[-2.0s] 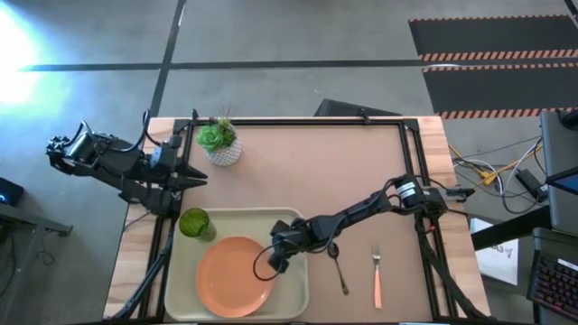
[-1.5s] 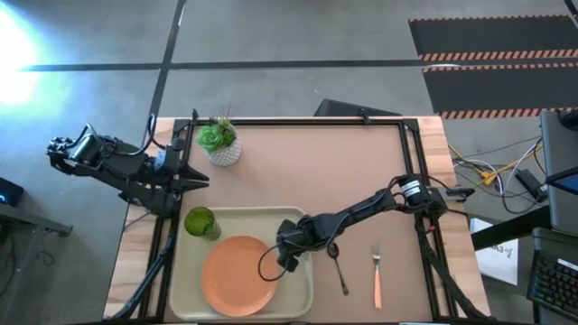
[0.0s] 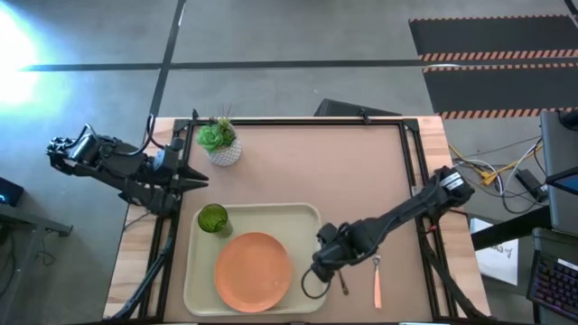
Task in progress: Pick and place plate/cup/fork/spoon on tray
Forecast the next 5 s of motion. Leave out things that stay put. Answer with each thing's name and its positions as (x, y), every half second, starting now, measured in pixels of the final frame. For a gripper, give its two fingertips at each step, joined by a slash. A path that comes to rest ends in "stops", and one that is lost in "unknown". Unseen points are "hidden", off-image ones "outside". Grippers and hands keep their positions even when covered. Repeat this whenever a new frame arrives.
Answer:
dark metal spoon: (338, 266) (338, 266) hidden (338, 266) (338, 266) (339, 266) (340, 265) (337, 259) (321, 259) (306, 259) (301, 267)
robot's right gripper: (331, 261)/(333, 258) (339, 282)/(345, 278) (334, 281)/(340, 277) (332, 274)/(338, 270) (334, 272)/(340, 268) (335, 272)/(341, 268) (336, 270)/(336, 270) (334, 262)/(334, 262) (308, 249)/(309, 249) (301, 259)/(301, 259) (294, 270)/(294, 270)

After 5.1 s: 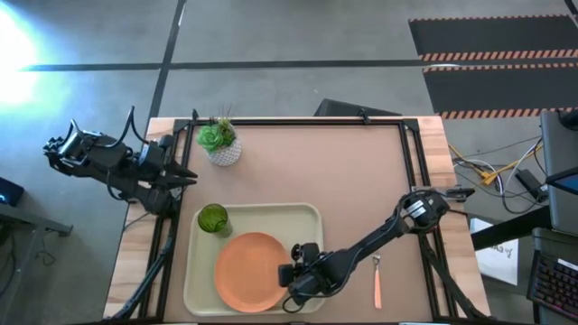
robot's right gripper: (296, 273)/(296, 273) (298, 272)/(298, 272) (298, 271)/(298, 271) (299, 270)/(299, 270) (298, 271)/(298, 271) (298, 271)/(299, 271) (296, 268)/(297, 268) (295, 266)/(296, 266) (307, 262)/(308, 262) (343, 268)/(345, 267) (367, 282)/(374, 280)

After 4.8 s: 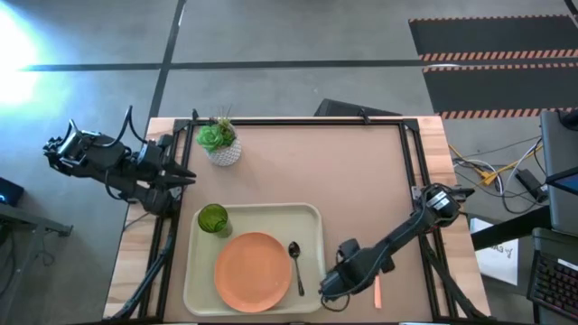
fork with pink handle: (377, 276) hidden hidden (377, 276) (377, 276) (371, 274) (345, 263) (320, 250) (304, 260) (298, 267) (301, 264)
robot's right gripper: (359, 276)/(365, 273) (369, 283)/(376, 282) (375, 282)/(382, 281) (374, 281)/(381, 280) (371, 277)/(378, 276) (371, 276)/(372, 276) (345, 261)/(345, 261) (315, 239)/(316, 239) (308, 257)/(308, 257) (293, 266)/(293, 266) (300, 260)/(301, 260)

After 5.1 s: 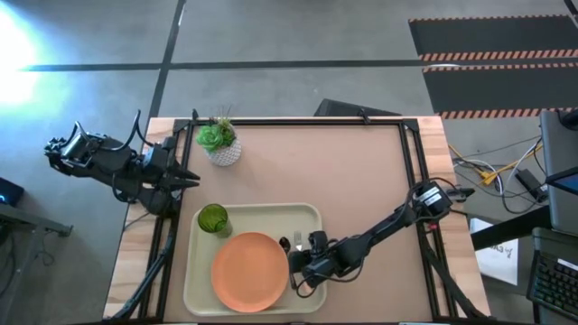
robot's right gripper: (300, 259)/(301, 259) (307, 263)/(307, 263) (309, 265)/(309, 265) (311, 262)/(311, 262) (309, 263)/(312, 263) (306, 261)/(309, 261) (300, 251)/(304, 250) (289, 241)/(292, 239) (288, 239)/(288, 238) (288, 242)/(292, 238) (282, 241)/(286, 237)

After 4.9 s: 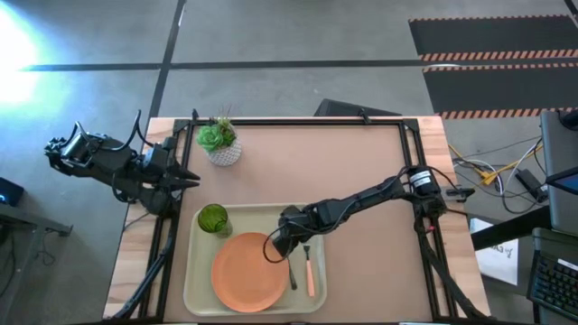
robot's right gripper: (284, 241)/(289, 238) (287, 243)/(291, 240) (285, 243)/(289, 240) (281, 243)/(285, 240) (284, 239)/(284, 239) (287, 240)/(287, 240) (289, 237)/(289, 237) (287, 237)/(287, 237) (277, 231)/(277, 231) (284, 237)/(287, 234) (285, 239)/(289, 234)

